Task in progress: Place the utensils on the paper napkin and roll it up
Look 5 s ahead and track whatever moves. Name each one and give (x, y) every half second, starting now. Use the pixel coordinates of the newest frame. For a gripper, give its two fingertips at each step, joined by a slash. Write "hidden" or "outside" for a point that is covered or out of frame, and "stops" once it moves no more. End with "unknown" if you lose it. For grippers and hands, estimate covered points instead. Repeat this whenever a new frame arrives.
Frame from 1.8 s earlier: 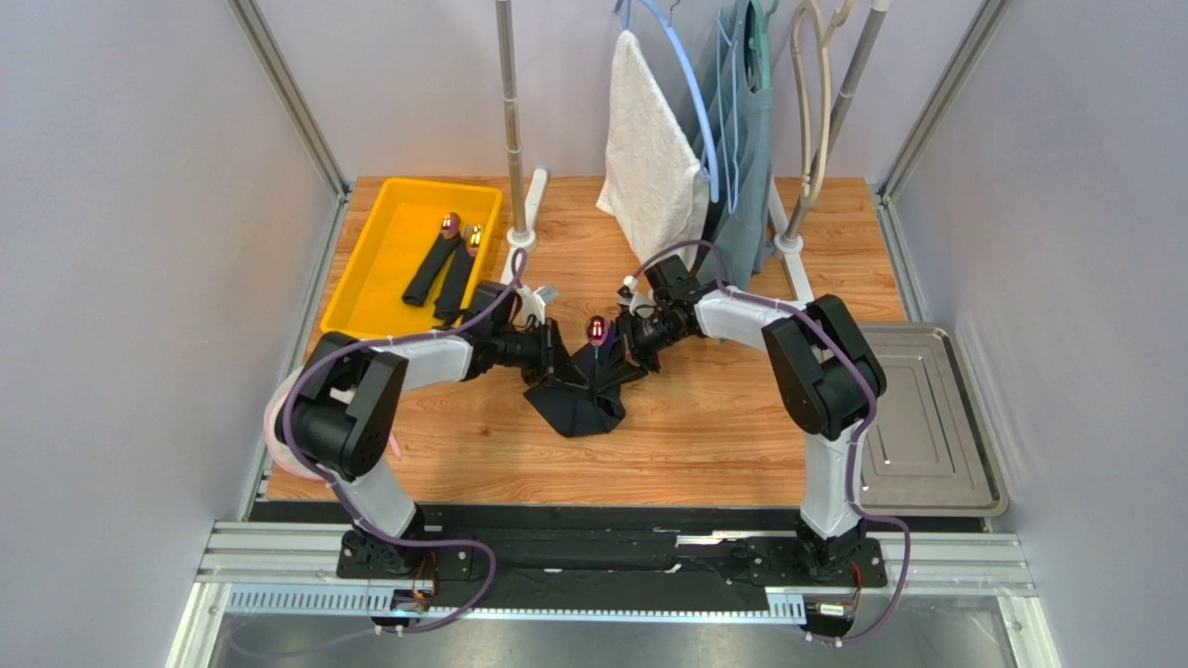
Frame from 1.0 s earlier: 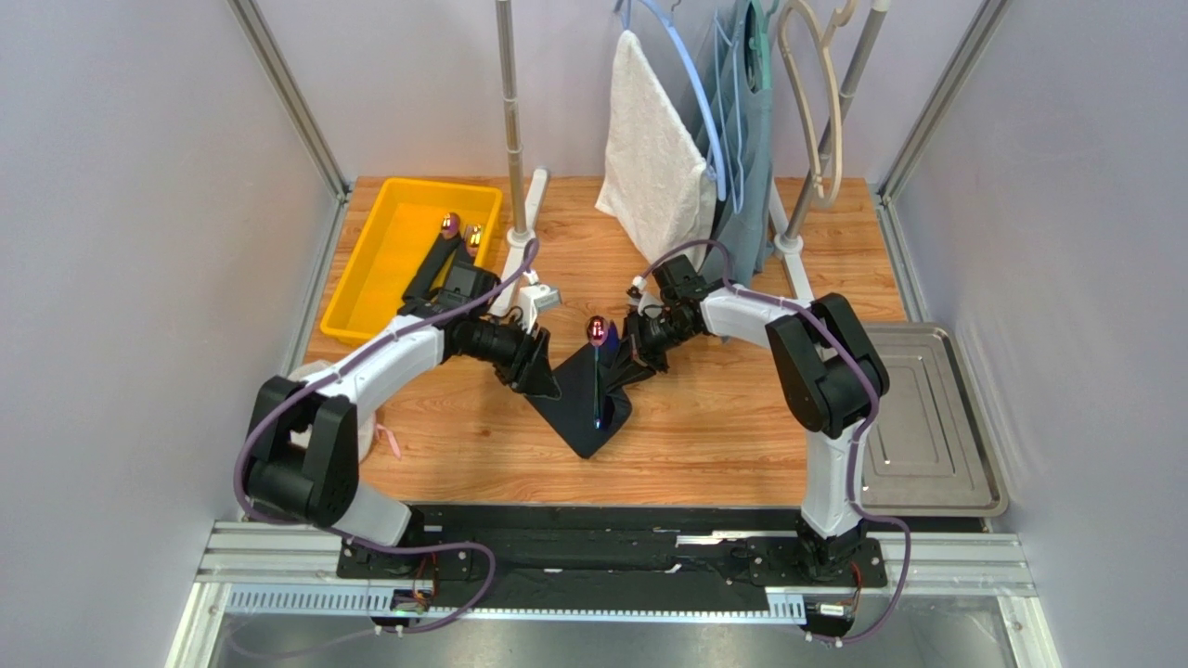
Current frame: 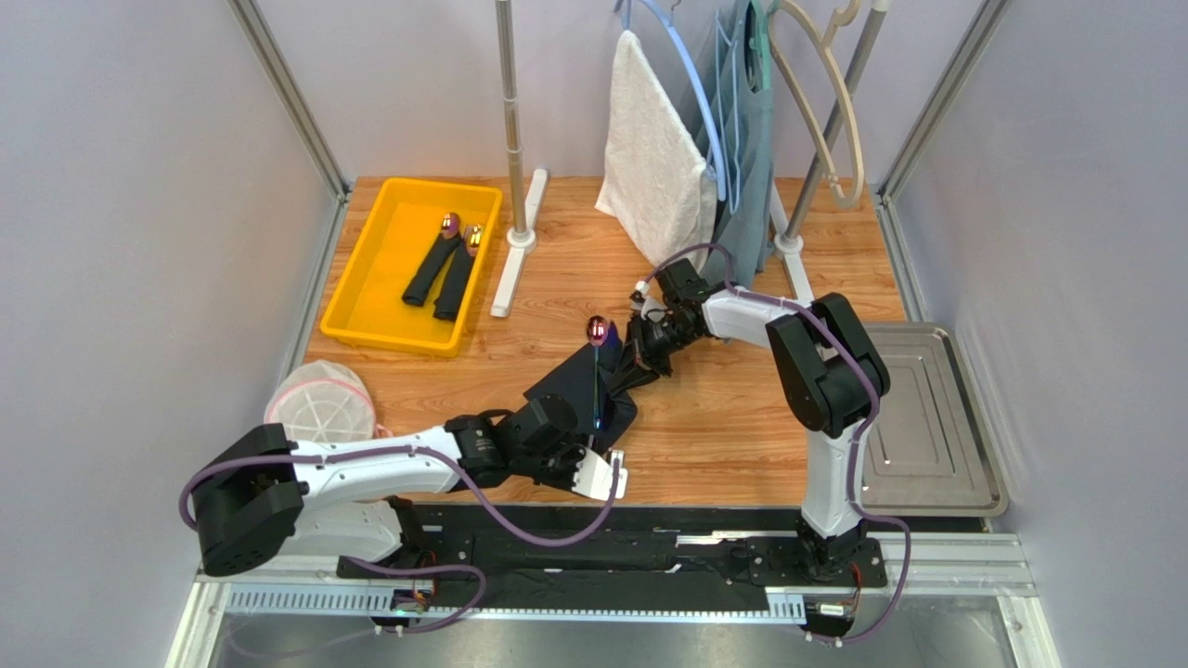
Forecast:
robot's left gripper: (586, 452)/(582, 472) (593, 455)/(593, 457) (599, 411)/(599, 411) (607, 396)/(607, 396) (605, 399)/(605, 399) (592, 387)/(595, 390) (600, 418)/(601, 418) (598, 413)/(598, 413) (598, 411)/(598, 411) (595, 408)/(595, 408) (577, 397)/(577, 397)
robot's right gripper: (610, 389)/(610, 389) (612, 391)/(612, 391) (614, 391)/(614, 391) (619, 394)/(619, 394) (612, 402)/(612, 402) (615, 410)/(615, 410) (617, 410)/(617, 410) (612, 406)/(612, 406) (592, 392)/(592, 392) (581, 389)/(581, 389) (580, 390)/(580, 390)

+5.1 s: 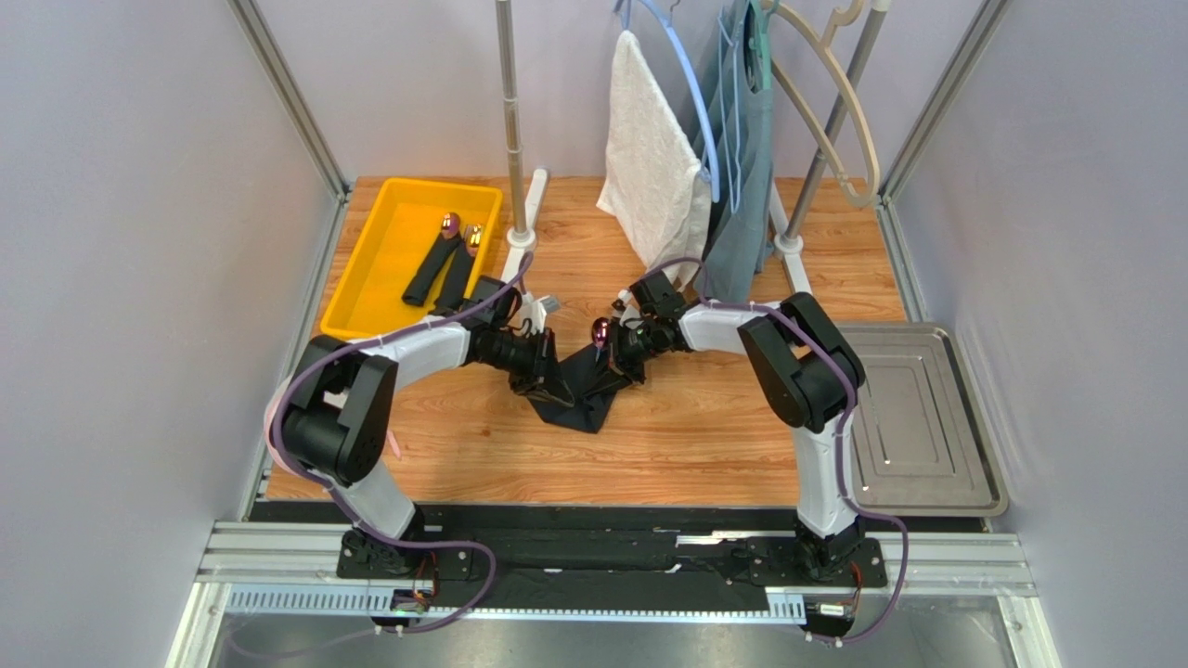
robot's left gripper: (572, 401)/(572, 401) (563, 411)/(563, 411) (561, 417)/(561, 417) (561, 414)/(561, 414) (567, 385)/(567, 385) (576, 403)/(576, 403) (571, 408)/(571, 408) (571, 408)/(571, 408) (571, 408)/(571, 408) (565, 405)/(569, 403) (558, 379)/(563, 377)
robot's right gripper: (582, 392)/(582, 392) (579, 392)/(579, 392) (570, 388)/(570, 388) (564, 393)/(564, 393) (563, 393)/(563, 393) (562, 391)/(563, 392) (559, 366)/(572, 372) (573, 360)/(573, 360) (578, 378)/(578, 378) (578, 381)/(578, 381) (580, 390)/(580, 390)

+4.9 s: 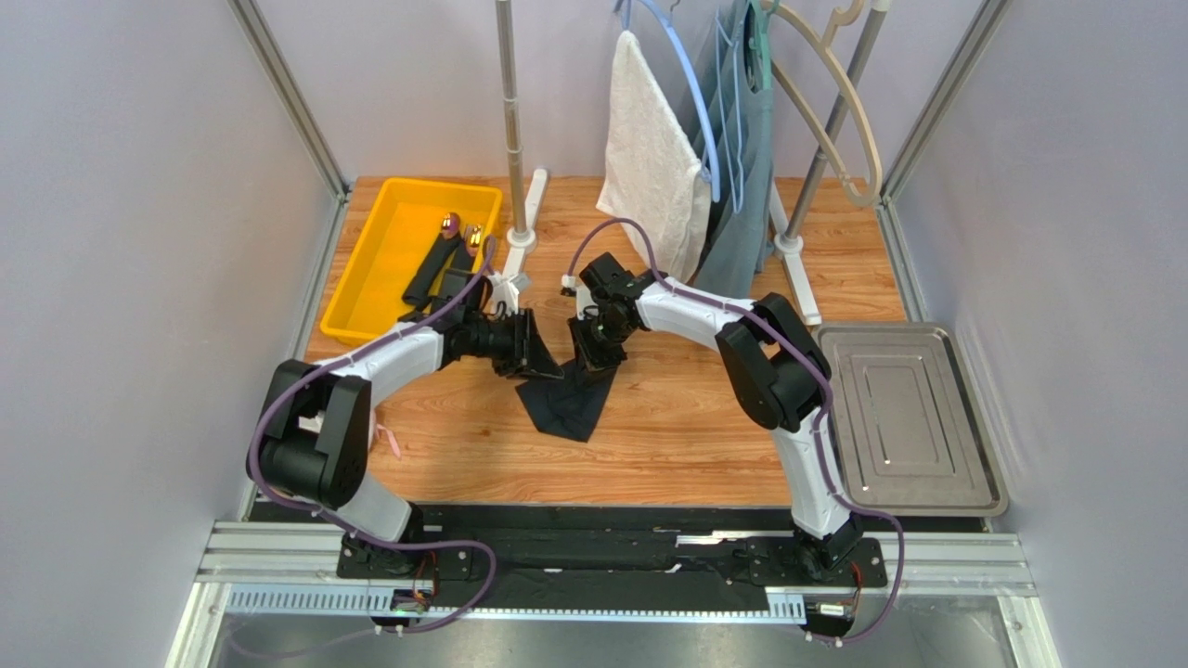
robot's left gripper: (557, 376)/(563, 374) (574, 404)/(574, 404) (575, 402)/(575, 402) (574, 402)/(574, 402) (577, 391)/(579, 390) (577, 400)/(577, 400) (577, 400)/(577, 400) (577, 400)/(577, 400) (578, 400)/(578, 400) (578, 400)/(578, 400) (571, 378)/(575, 375)
robot's right gripper: (579, 388)/(579, 388) (583, 399)/(583, 399) (589, 381)/(590, 381) (590, 385)/(590, 385) (590, 386)/(590, 386) (592, 375)/(593, 375) (586, 336)/(586, 336) (600, 349)/(600, 349) (593, 353)/(595, 352) (594, 382)/(595, 382) (595, 382)/(595, 382)

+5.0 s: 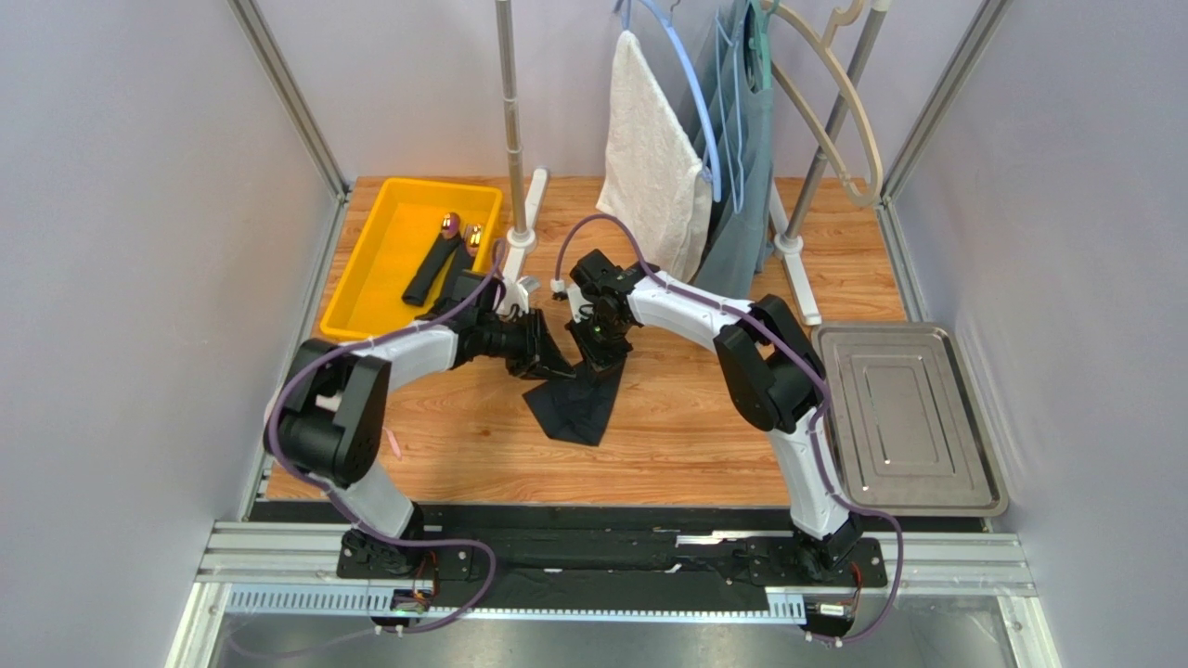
robot's left gripper: (571, 376)/(575, 374) (586, 405)/(587, 404) (578, 411)/(578, 411) (578, 411)/(578, 411) (584, 411)/(585, 410) (512, 387)/(535, 374) (531, 389)/(549, 380) (551, 374)/(566, 369) (544, 365)/(561, 358) (577, 393)/(579, 391) (571, 406)/(571, 406)
robot's right gripper: (595, 382)/(595, 382) (590, 374)/(590, 374) (584, 345)/(586, 344) (587, 354)/(587, 354) (590, 373)/(590, 373) stops

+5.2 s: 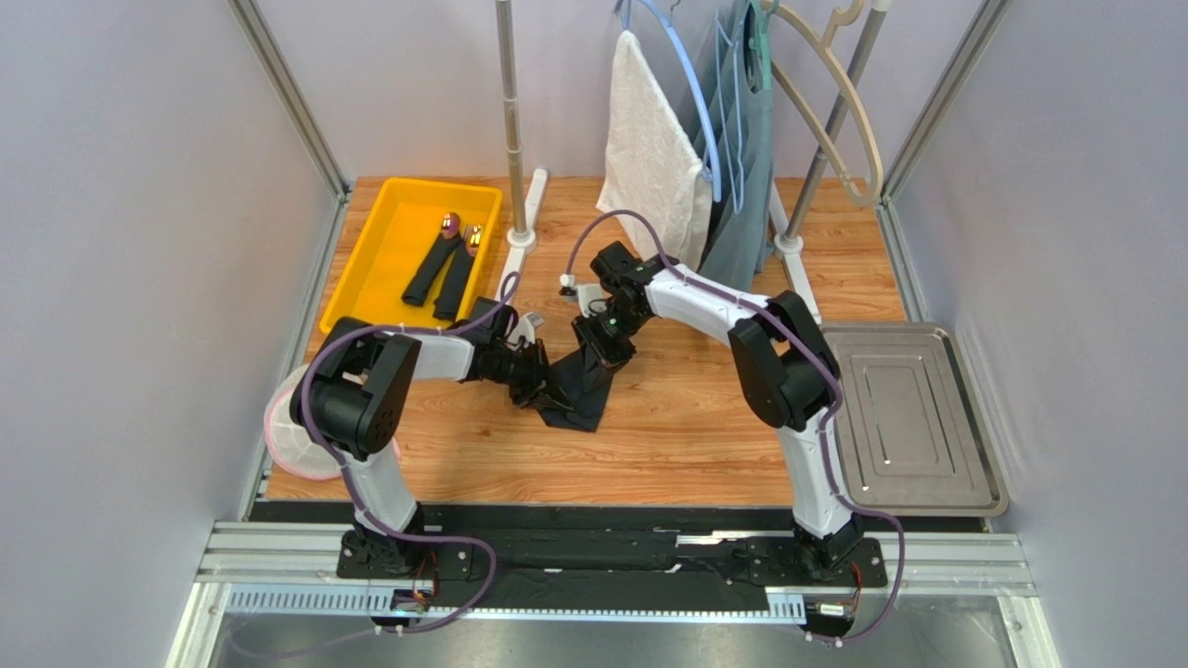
robot's left gripper: (571, 406)/(571, 406) (571, 406)/(571, 406) (573, 385)/(574, 385) (574, 418)/(574, 418) (573, 421)/(573, 421) (573, 421)/(573, 421) (525, 382)/(548, 371) (524, 405)/(544, 394) (542, 392)/(557, 384) (553, 387)/(562, 381) (542, 402)/(561, 388)

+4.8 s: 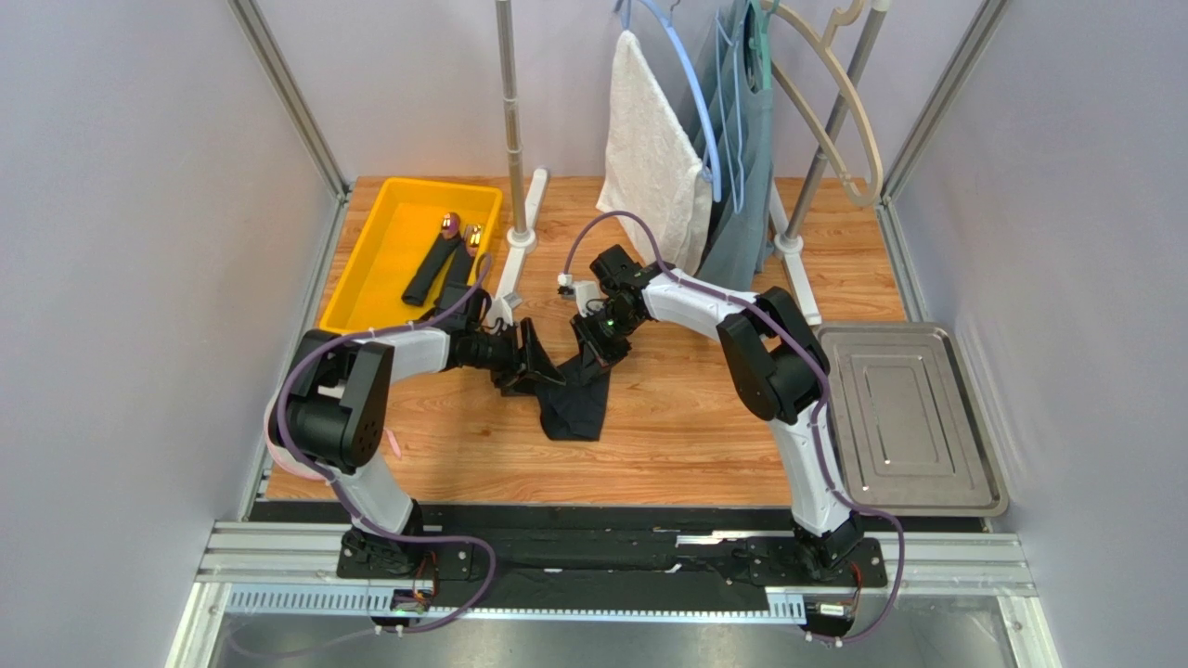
robot's left gripper: (549, 392)/(565, 381) (536, 407)/(555, 395) (536, 404)/(548, 395) (556, 384)/(557, 383) (587, 392)/(587, 392) (579, 402)/(579, 402) (578, 401)/(578, 401) (578, 401)/(578, 401) (598, 391)/(598, 391) (612, 400)/(612, 400) (610, 409)/(610, 409)
robot's right gripper: (585, 384)/(585, 384) (584, 384)/(584, 384) (584, 384)/(584, 384) (584, 384)/(584, 384) (585, 385)/(585, 385) (588, 382)/(589, 382) (600, 361)/(601, 361) (597, 375)/(597, 375) stops

